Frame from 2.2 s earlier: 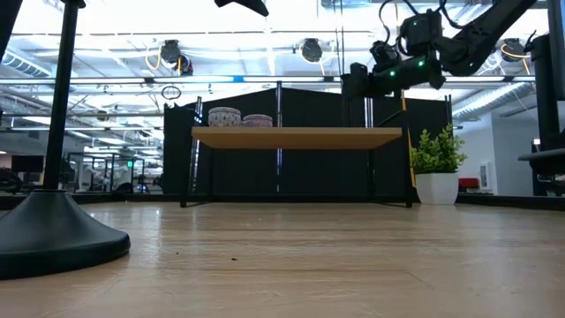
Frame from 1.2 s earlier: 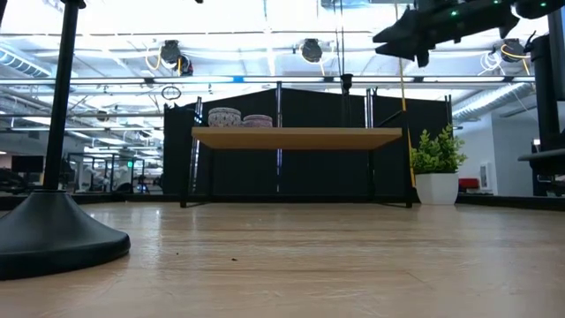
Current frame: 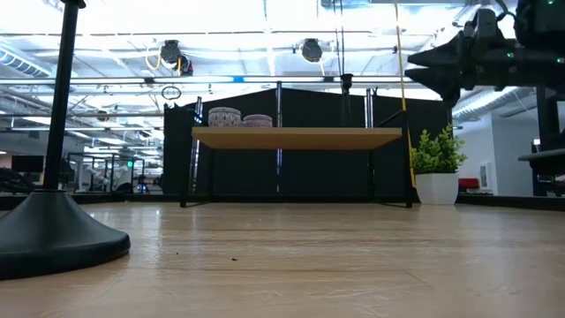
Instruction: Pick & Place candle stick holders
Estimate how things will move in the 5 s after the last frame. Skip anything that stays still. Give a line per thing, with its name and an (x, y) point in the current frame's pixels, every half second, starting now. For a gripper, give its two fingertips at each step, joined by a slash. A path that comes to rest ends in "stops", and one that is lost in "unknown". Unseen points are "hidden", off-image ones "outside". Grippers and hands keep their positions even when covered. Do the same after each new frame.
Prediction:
black candlestick holder: (55, 168) (55, 168) (55, 168) (55, 168) (75, 161) (201, 104) (357, 34) (367, 36) (365, 41) (363, 46) (362, 49)
robot's left gripper: outside outside (71, 9)/outside (78, 41)/outside (101, 30)/(101, 28) (194, 9)/(194, 7) outside (293, 3)/(294, 1) (293, 6)/(293, 5) (303, 4)/(303, 3) (309, 7)/(310, 6)
robot's right gripper: (406, 72)/(404, 84) (406, 93)/(406, 102) (406, 80)/(406, 89) (406, 81)/(406, 90) (406, 82)/(406, 91) (413, 41)/(405, 54) (390, 23)/(380, 36) (339, 8)/(331, 28) (316, 26)/(312, 48) (312, 23)/(307, 45) (316, 35)/(314, 49)

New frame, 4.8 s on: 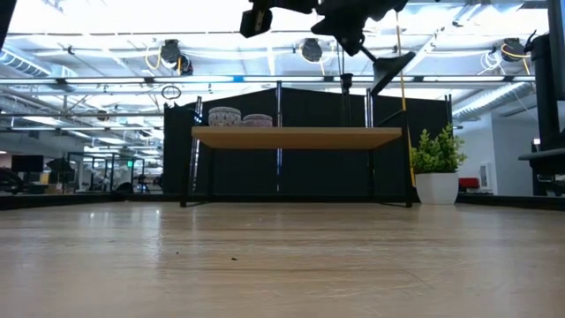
black candlestick holder: (362, 49) (361, 49) (361, 49) (355, 50) (342, 52) (340, 63) (347, 81) (358, 94) (358, 95) (353, 95) (352, 95)
robot's left gripper: (309, 8)/(310, 7) (309, 7)/(309, 6) (309, 7)/(309, 6) (301, 26)/outside (260, 15)/outside (233, 25)/(244, 4) (231, 49)/(244, 28) (230, 43)/(243, 21) (237, 39)/(249, 16) (236, 38)/(249, 15) (236, 34)/(248, 9)
robot's right gripper: (314, 31)/(311, 46) (316, 37)/(314, 46) (315, 41)/(315, 42) (313, 41)/(313, 42) (316, 57)/(316, 58) (325, 29)/(325, 29) (341, 70)/(341, 70) (351, 88)/(351, 88) (350, 90)/(351, 90) (349, 92)/(352, 94) (355, 83)/(362, 87)

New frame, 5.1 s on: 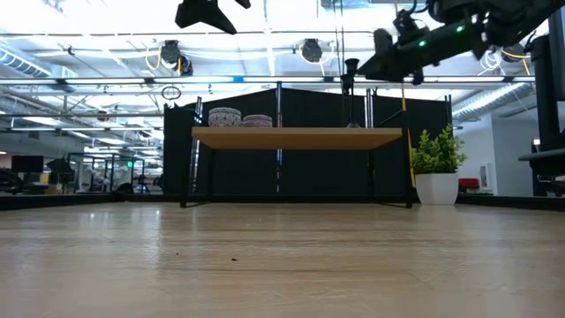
robot's left gripper: (236, 34)/(248, 9) (237, 30)/(248, 5) (266, 6)/outside (286, 14)/outside (262, 13)/outside (180, 22)/outside (153, 40)/(138, 2) (154, 40)/(138, 2) (155, 41)/(140, 5) stops
robot's right gripper: (359, 81)/(366, 85) (389, 57)/(391, 62) (431, 25)/(431, 26) outside outside outside outside outside outside outside outside

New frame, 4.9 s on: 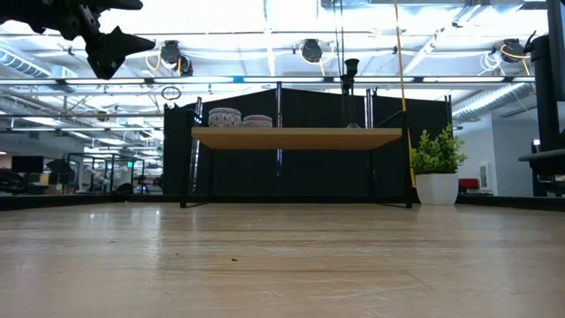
tall black candlestick holder: hidden hidden hidden hidden hidden hidden hidden hidden hidden (465, 81) (359, 56)
robot's left gripper: (154, 43)/(140, 6) (154, 43)/(140, 6) (155, 43)/(141, 6) (155, 43)/(141, 5) (155, 43)/(141, 5) (154, 43)/(141, 5) (157, 38)/outside (169, 19)/outside (189, 8)/outside outside outside
robot's right gripper: outside outside outside outside outside outside outside outside outside (543, 17)/(544, 19) (446, 14)/(446, 16)

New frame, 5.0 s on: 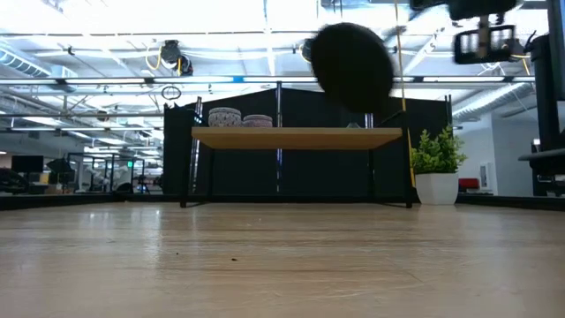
tall black candlestick holder: (365, 58) (282, 21) (240, 12) (228, 7) (220, 3) (219, 5) (215, 5) (197, 5) (181, 8) (264, 18) (315, 35)
robot's left gripper: outside outside outside outside outside outside outside outside outside outside (329, 12)/(329, 12)
robot's right gripper: (453, 15)/(453, 17) outside outside outside outside outside outside outside outside outside outside

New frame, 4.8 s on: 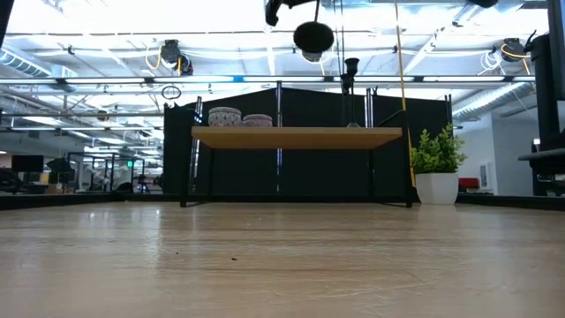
tall black candlestick holder: (314, 24) (316, 47) (318, 69) (318, 82) (318, 86) (319, 89) (321, 91) stops
robot's left gripper: outside (331, 37)/(331, 37) (329, 68)/(329, 68) (330, 77)/(330, 77) (327, 79)/(327, 79) (330, 83)/(331, 83) (329, 86)/(332, 86) (329, 89)/(332, 88) (328, 90)/(333, 88) (326, 92)/(336, 87) (323, 98)/(336, 92)
robot's right gripper: outside (481, 20)/(481, 20) (485, 19)/(485, 19) (479, 22)/(479, 22) stops

